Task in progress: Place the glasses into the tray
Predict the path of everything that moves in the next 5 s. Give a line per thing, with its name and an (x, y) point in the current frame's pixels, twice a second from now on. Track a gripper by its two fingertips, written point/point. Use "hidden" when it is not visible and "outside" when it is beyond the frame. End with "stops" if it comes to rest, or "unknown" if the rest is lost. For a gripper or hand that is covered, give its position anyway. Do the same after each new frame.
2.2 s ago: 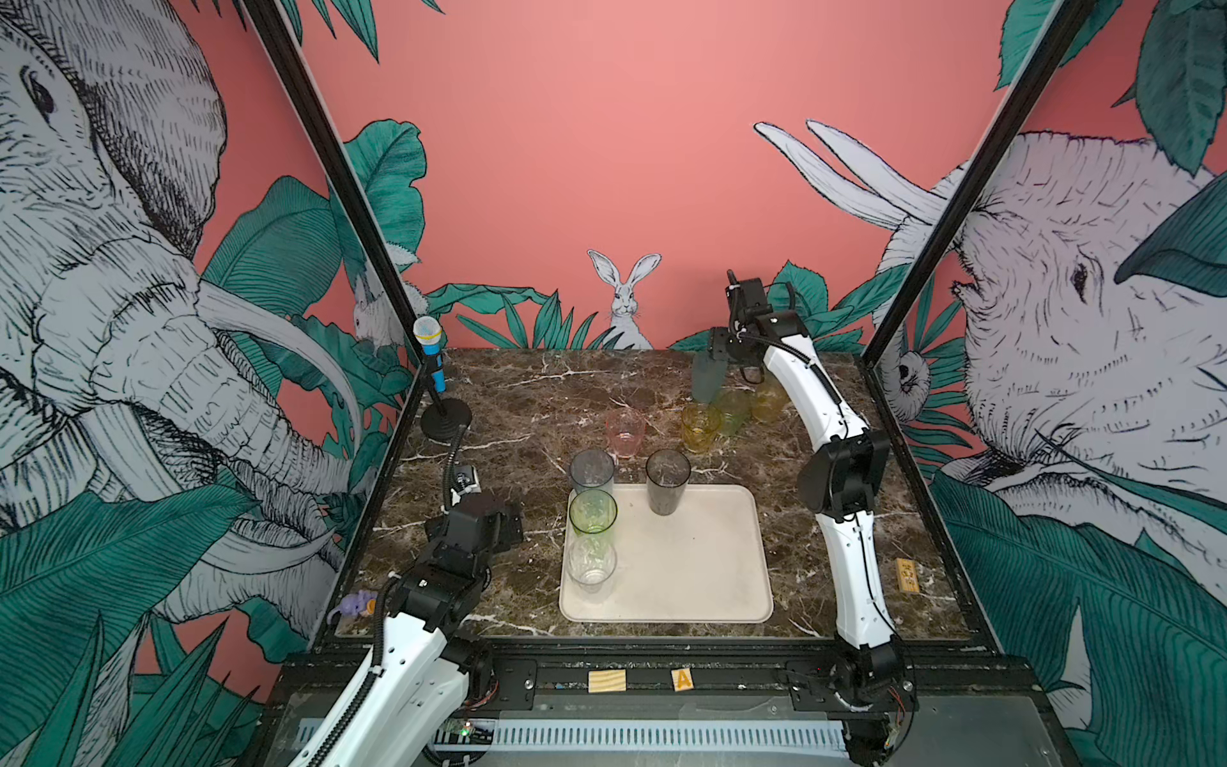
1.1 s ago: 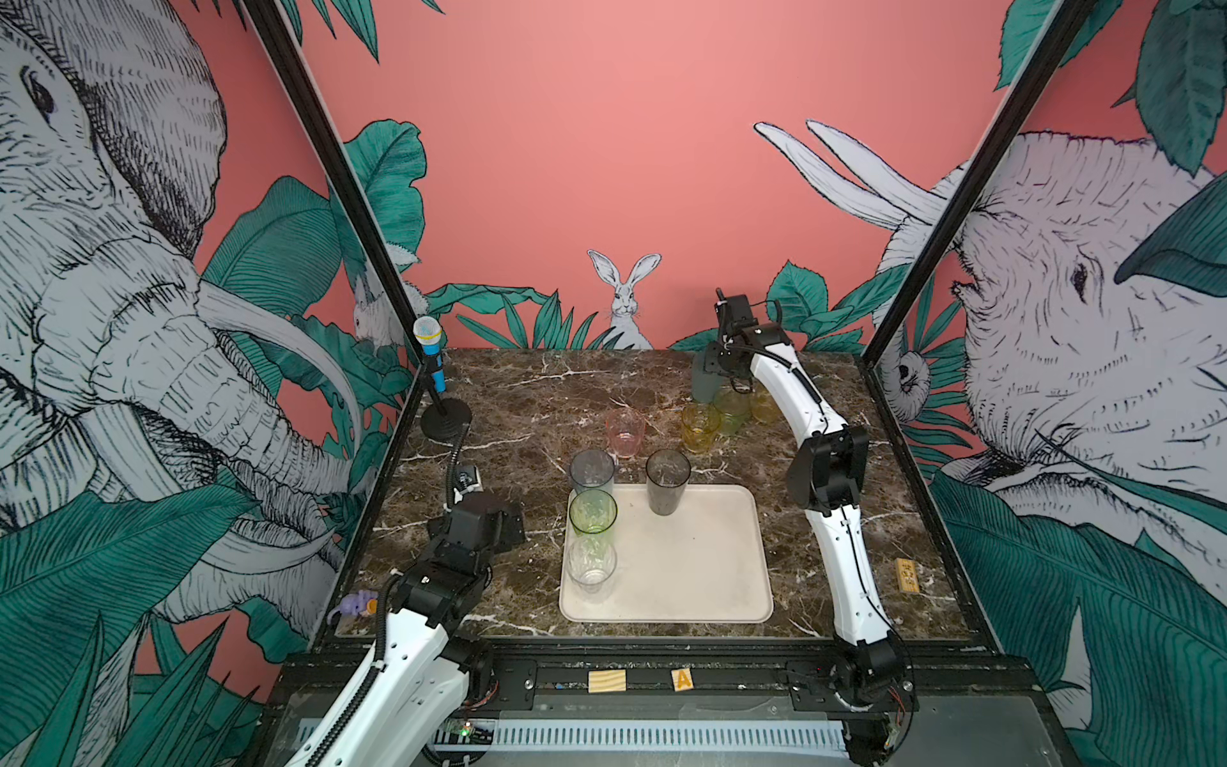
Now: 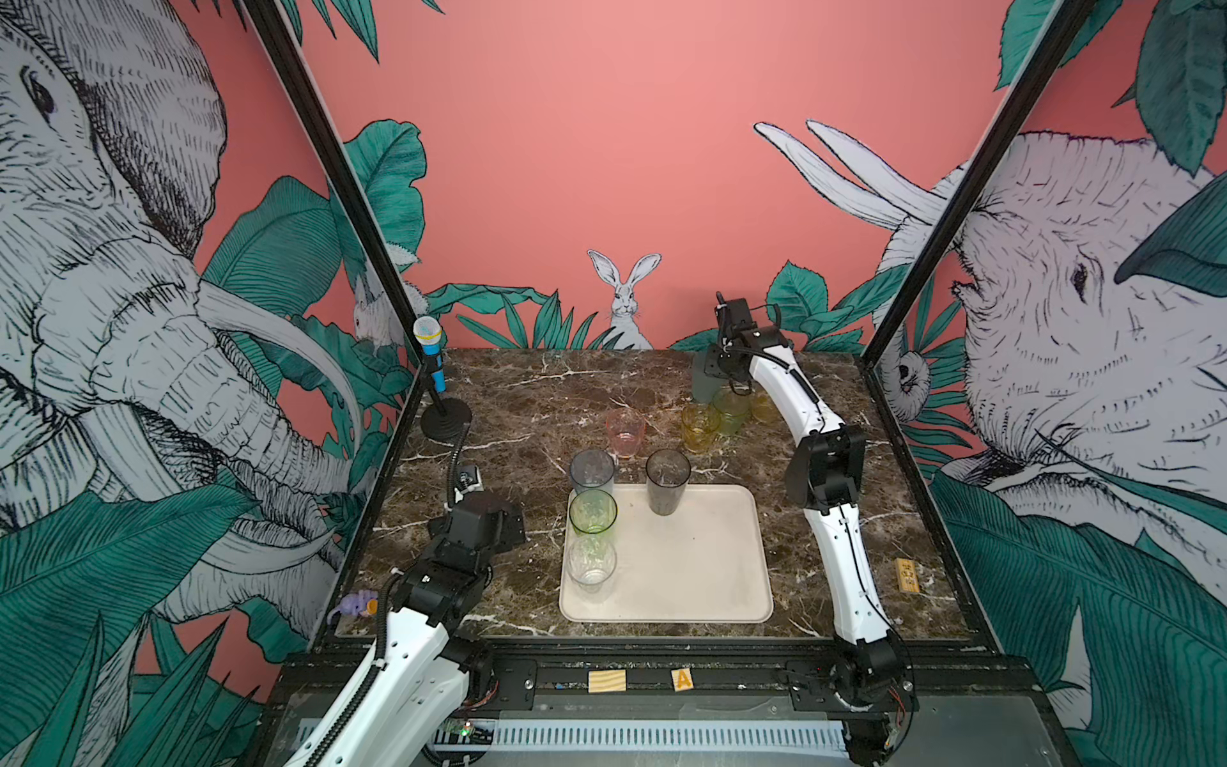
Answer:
frosted teal glass: (707, 378) (707, 378) (702, 378) (697, 378) (694, 379) (694, 378) (705, 368) (718, 372) (734, 404) (741, 444) (736, 481)
robot's right gripper: (713, 367)/(730, 370) (714, 368)/(726, 370) (714, 368)/(722, 369) (714, 368)/(720, 369) (714, 368)/(715, 369) (714, 371)/(715, 371) (725, 345)/(726, 345) (743, 357)/(744, 357) (762, 389)/(763, 389) (770, 431)/(771, 431) (758, 467)/(759, 466)

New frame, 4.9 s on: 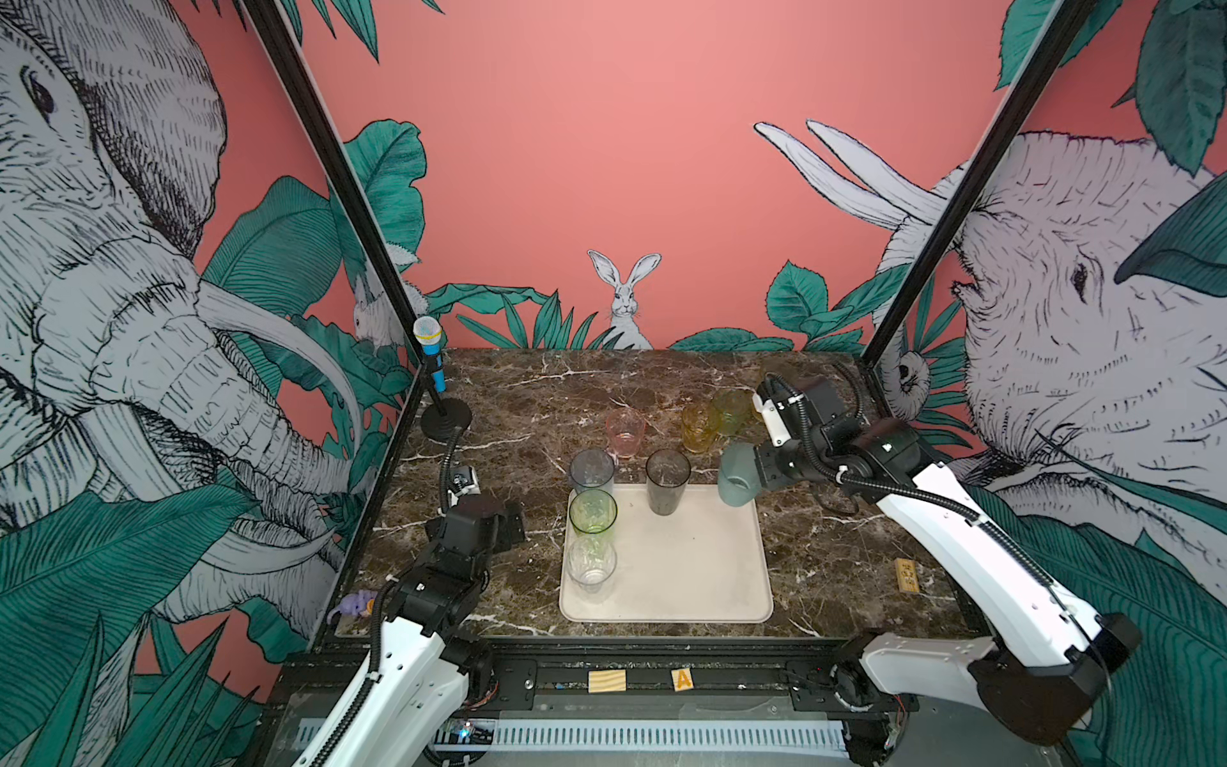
frosted teal glass: (740, 474) (719, 512) (703, 519) (687, 526) (675, 529) stops
robot's right gripper: (763, 459)/(764, 459) (740, 496)/(741, 495) (720, 507)/(721, 507) (704, 511)/(705, 511) (694, 514)/(695, 513) (689, 513)/(690, 513) (687, 513)/(688, 512) (687, 514)/(688, 513) (686, 514)/(687, 513) (682, 514)/(688, 512) (676, 512)/(693, 505)

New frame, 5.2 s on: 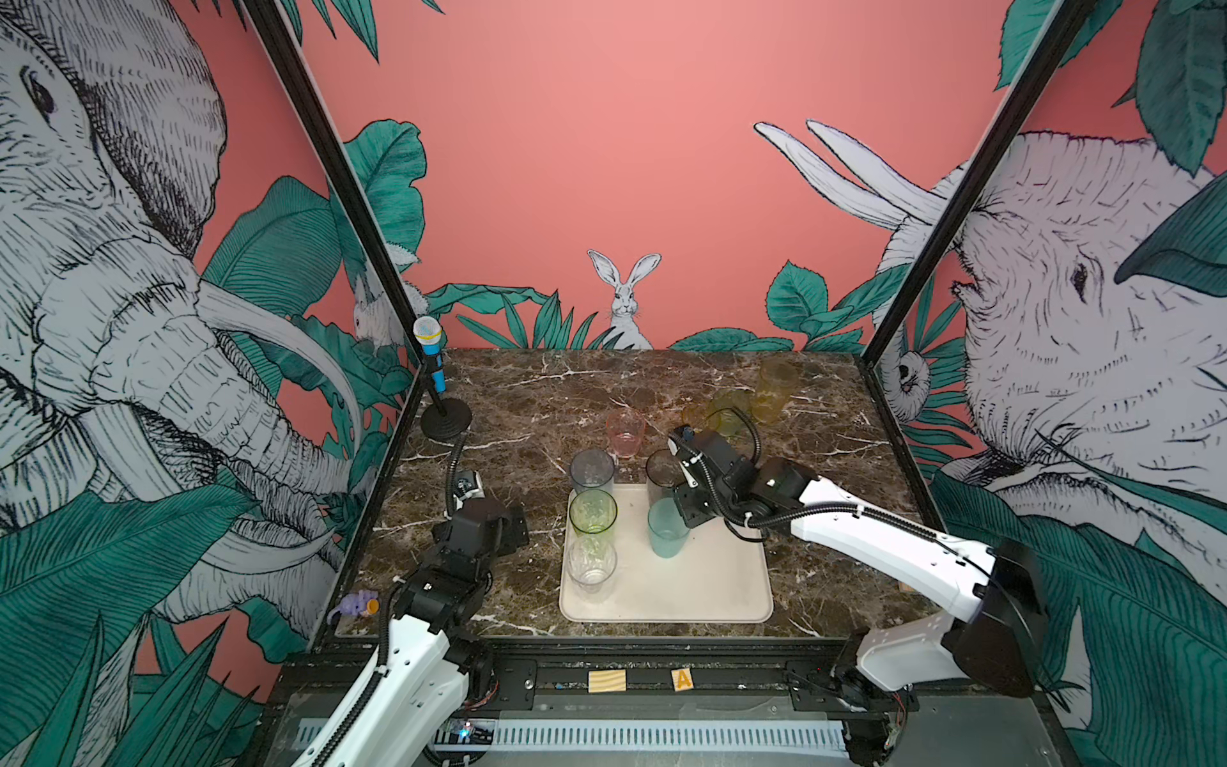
robot's right gripper: (675, 499)/(694, 491) (689, 446)/(713, 436) (724, 382)/(767, 373) (752, 350)/(798, 350) (781, 353)/(825, 365) (783, 368)/(824, 384) (778, 378)/(815, 393) (779, 377)/(810, 391) (779, 383)/(802, 394) (780, 385)/(797, 393) (782, 388)/(790, 392)

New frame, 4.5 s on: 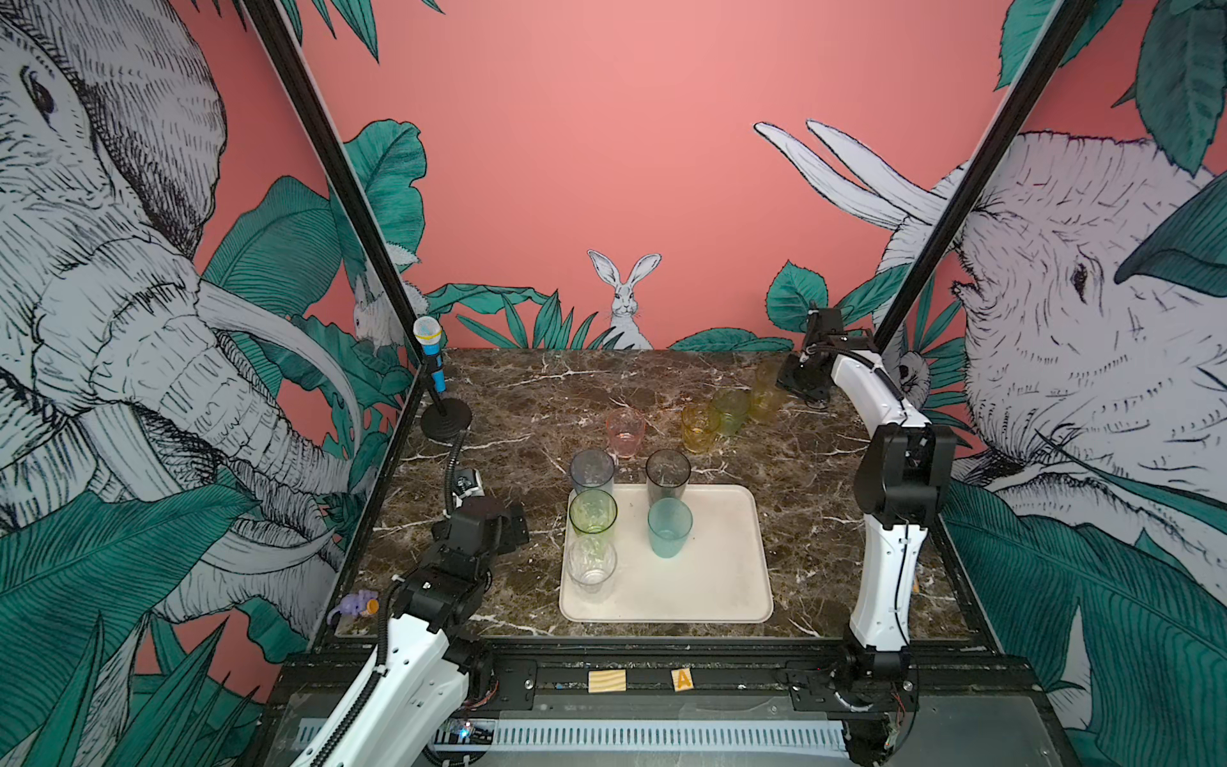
tall amber glass: (767, 393) (765, 393) (763, 391) (771, 385) (775, 388) (779, 391) (769, 420) (755, 464) (746, 502) (728, 530) (708, 553)
robot's right gripper: (780, 385)/(797, 393) (782, 388)/(790, 392) (785, 390)/(788, 391) (793, 383)/(796, 384) (813, 369)/(817, 369) (811, 384)/(814, 385) (797, 413)/(801, 414) (780, 457)/(784, 456) (766, 490)/(770, 489) (745, 525)/(748, 524) (725, 542)/(728, 541)

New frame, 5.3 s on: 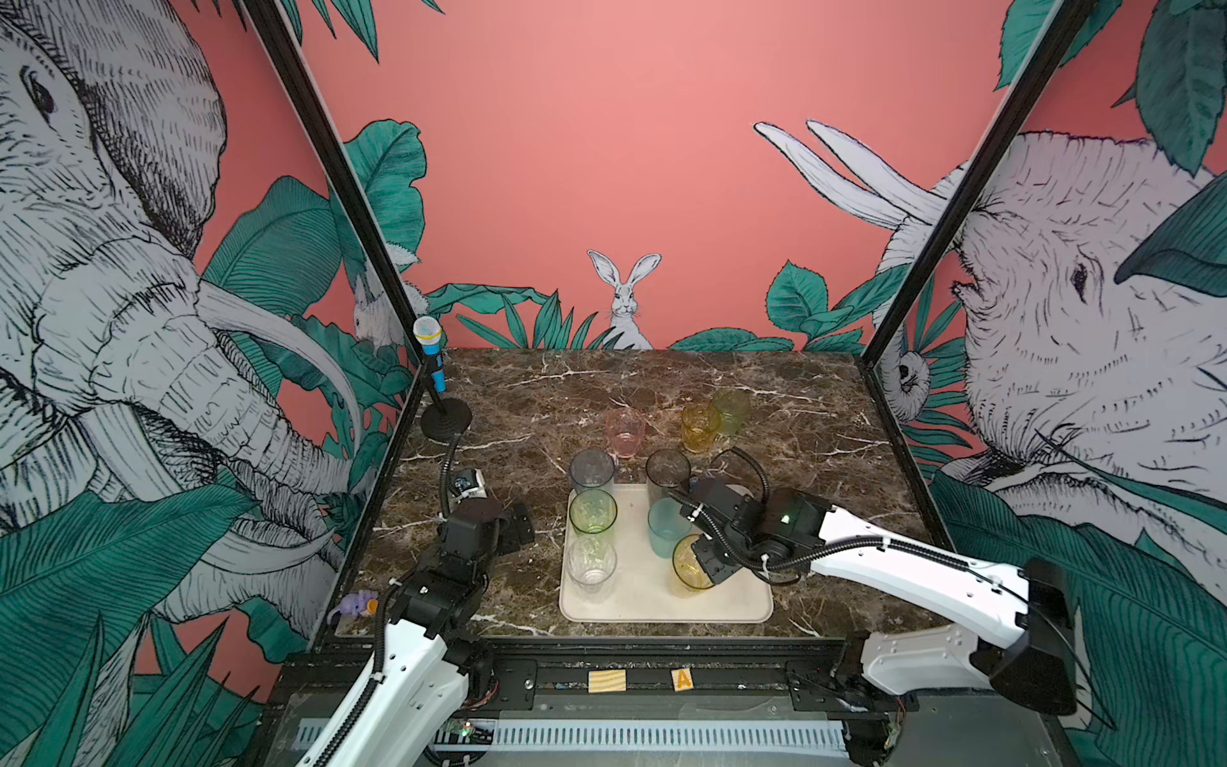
robot's left gripper: (471, 518)/(523, 505) (471, 520)/(522, 506) (471, 521)/(522, 507) (471, 522)/(522, 508) (470, 523)/(521, 509) (471, 521)/(522, 507) (471, 508)/(523, 494) (465, 495)/(519, 482) stops
robot's right gripper: (709, 551)/(712, 549) (694, 555)/(697, 553) (692, 558)/(695, 556) (690, 557)/(693, 555) (682, 563)/(699, 551) (678, 547)/(702, 531) (672, 517)/(702, 499) (664, 466)/(696, 448) (649, 421)/(680, 406) (637, 398)/(667, 386) (629, 407)/(657, 396)

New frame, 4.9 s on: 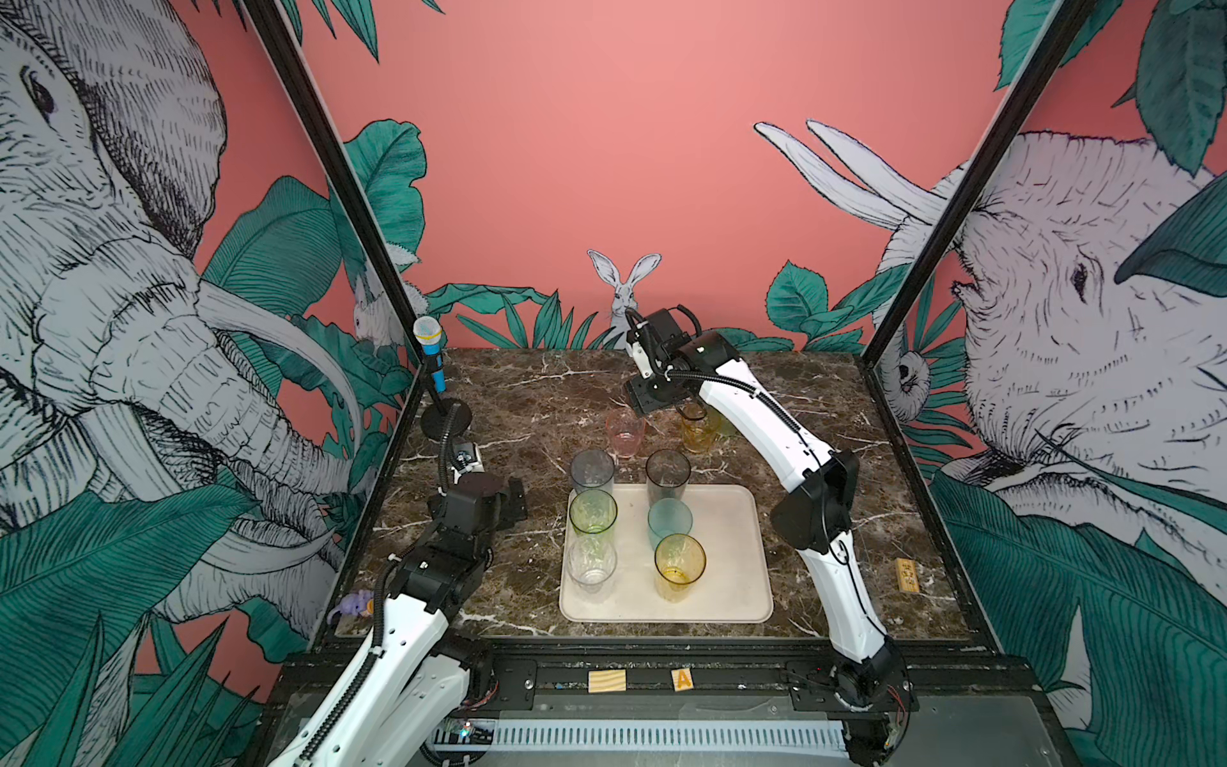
small pink glass: (625, 431) (625, 431) (625, 431) (625, 431) (625, 431) (622, 433) (621, 430) (632, 408) (653, 396) (683, 408) (713, 420)
robot's right gripper: (632, 404)/(661, 393) (627, 417)/(650, 409) (626, 421)/(649, 413) (631, 422)/(650, 416) (634, 421)/(646, 418) (640, 421)/(640, 420) (640, 420)/(641, 420) (650, 391)/(651, 390) (673, 383)/(674, 383) (708, 387)/(709, 387) (739, 411)/(740, 410)

